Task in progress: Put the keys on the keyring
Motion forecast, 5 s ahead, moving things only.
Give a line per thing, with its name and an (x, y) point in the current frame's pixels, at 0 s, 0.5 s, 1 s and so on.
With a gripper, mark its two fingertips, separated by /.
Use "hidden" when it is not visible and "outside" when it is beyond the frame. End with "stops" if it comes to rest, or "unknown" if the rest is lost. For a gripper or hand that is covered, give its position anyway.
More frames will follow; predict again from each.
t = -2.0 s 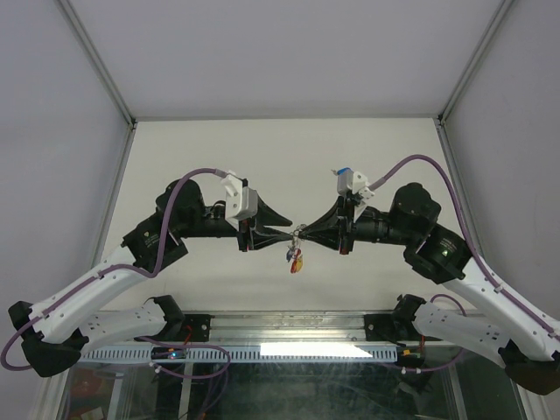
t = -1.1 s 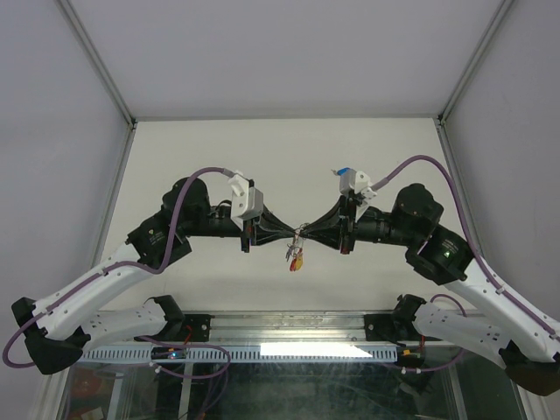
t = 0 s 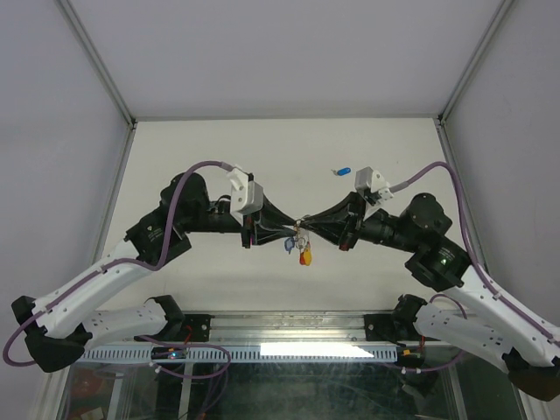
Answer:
metal keyring with red handle: (302, 242) (301, 243) (304, 246) (305, 246) (307, 247) (302, 255) (303, 258) (294, 272) (288, 282) stops
key with yellow tag: (307, 255) (301, 241) (307, 259) (310, 258) (313, 256) (308, 255) (306, 263) (290, 298) (278, 320) stops
key with blue tag: (289, 244) (294, 250) (298, 251) (298, 251) (303, 251) (314, 249) (302, 255) (275, 282) (258, 299) stops
robot's left gripper: (297, 224)/(297, 232) (288, 217)/(289, 228) (300, 217)/(301, 228) (304, 221)/(304, 232) (307, 223)/(307, 230) (307, 227)/(307, 228) (307, 229)/(307, 230) (304, 232)/(304, 233) (286, 215)/(289, 218) (233, 191)/(240, 193) (224, 193)/(232, 194)
robot's right gripper: (301, 221)/(301, 221) (308, 226)/(308, 226) (307, 228)/(307, 228) (308, 227)/(308, 227) (307, 227)/(307, 227) (308, 228)/(308, 228) (309, 230)/(309, 228) (315, 221)/(316, 218) (311, 235)/(317, 228) (277, 279)/(282, 270) (275, 281)/(283, 274)

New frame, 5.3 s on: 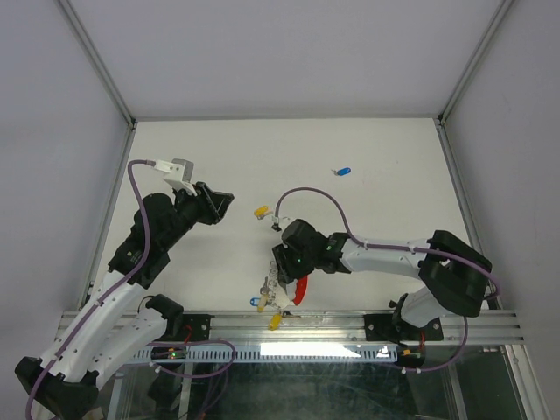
metal keyring with red handle: (288, 282) (293, 267) (310, 251) (309, 250) (309, 249) (309, 249) (309, 249) (308, 249) (306, 249) (302, 244) (297, 238)
key with yellow tag: (278, 320) (280, 312) (289, 285) (289, 284) (289, 284) (289, 284) (289, 284) (288, 282) (287, 277) hidden hidden
key with blue tag: (258, 299) (262, 297) (279, 278) (279, 278) (279, 279) (279, 279) (279, 279) (282, 274) (282, 270) hidden hidden
robot's left gripper: (224, 194)/(231, 195) (223, 195)/(231, 196) (229, 201)/(239, 203) (265, 250)/(278, 257) (279, 263)/(292, 271) (282, 266)/(291, 273) (285, 267)/(286, 267) (282, 262)/(283, 263) (284, 252)/(285, 253) (289, 236)/(290, 236) (292, 224)/(293, 224)
robot's right gripper: (279, 279)/(289, 274) (284, 256)/(297, 254) (302, 237)/(315, 234) (310, 237)/(323, 234) (312, 241)/(325, 238) (313, 243)/(326, 241) (313, 243)/(326, 241) (314, 242)/(327, 239) (316, 236)/(326, 231) (315, 235)/(320, 229) (302, 246)/(305, 239)

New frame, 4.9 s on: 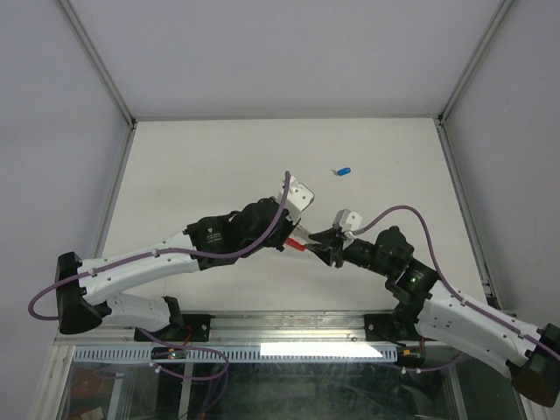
metal keyring with red handle: (297, 238) (295, 237) (292, 235) (290, 236) (293, 239) (296, 241) (299, 243) (302, 244) (304, 243) (304, 245) (304, 247)
robot's right gripper: (304, 244)/(308, 237) (295, 240)/(299, 234) (298, 229)/(301, 225) (295, 231)/(297, 228) (294, 230)/(296, 226) (294, 227)/(294, 227) (301, 227)/(301, 227) (304, 230)/(304, 230) (309, 227)/(309, 227) (312, 229)/(312, 229) (312, 231)/(312, 231)

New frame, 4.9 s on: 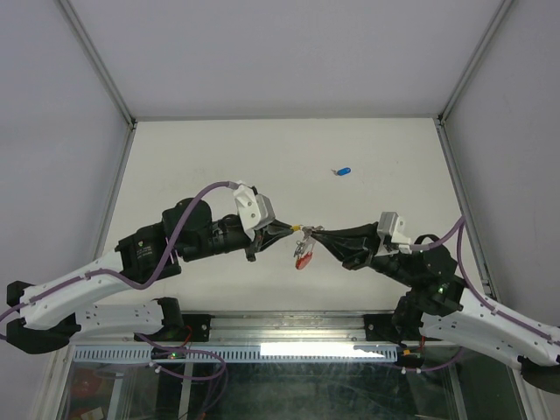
metal keyring with red handle: (304, 248) (304, 246) (304, 245) (303, 243) (305, 241) (309, 247) (309, 258) (309, 264) (311, 264) (316, 263) (329, 260)
key with yellow tag: (299, 228) (300, 228) (302, 229) (304, 228) (303, 228) hidden hidden (281, 281) (281, 283) (284, 283) (298, 285)
key with blue tag: hidden hidden hidden hidden hidden hidden hidden (284, 262) (283, 264) (283, 268) (296, 273)
robot's left gripper: (292, 228)/(293, 229) (295, 230)/(295, 231) (298, 232)/(298, 233) (292, 220)/(294, 226) (286, 214)/(294, 226) (278, 207)/(290, 220) (255, 194)/(269, 203) (250, 196)/(265, 204) (262, 210)/(276, 218) stops
robot's right gripper: (312, 231)/(312, 231) (308, 230)/(308, 230) (308, 231)/(308, 231) (310, 231)/(310, 231) (311, 223)/(311, 223) (312, 229)/(312, 229) (309, 248)/(309, 248) (284, 258)/(290, 250) (303, 258)/(312, 257) (295, 270)/(306, 271) (327, 252)/(340, 255)

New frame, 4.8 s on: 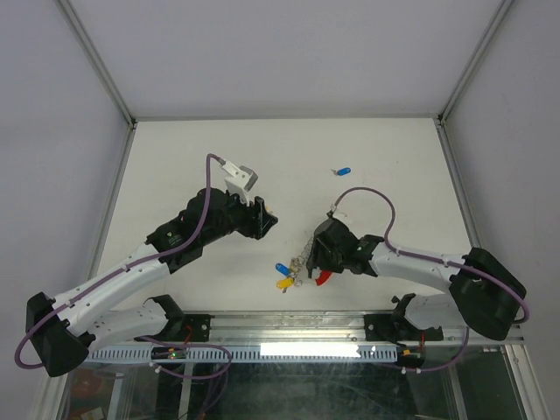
metal keyring with red handle: (318, 262) (333, 257) (317, 253) (299, 259) (300, 260) (301, 261) (301, 261) (301, 261) (301, 260) (301, 256) (301, 254)
key with yellow tag: (285, 283) (309, 286) (316, 284) (322, 284) (322, 284) (324, 284) (324, 284) (324, 284) (325, 284) (327, 282) (329, 281)
key with blue tag: (283, 270) (306, 275) (308, 277) (311, 284) (311, 285) (312, 285) stops
robot's left gripper: (262, 210)/(276, 218) (260, 210)/(275, 218) (258, 207)/(273, 215) (245, 205)/(261, 211) (213, 193)/(231, 196) (214, 195)/(231, 198) (214, 196)/(231, 199) (215, 197)/(233, 200) (216, 197)/(233, 199) (227, 198)/(242, 204) (256, 209)/(264, 220)
robot's right gripper: (308, 263)/(321, 266) (326, 237)/(339, 241) (296, 238)/(308, 239) (284, 240)/(294, 237) (256, 248)/(266, 243) (270, 250)/(278, 245) (268, 252)/(277, 246) (274, 253)/(278, 250) (276, 253)/(276, 253) (286, 240)/(286, 240) (292, 240)/(292, 240)

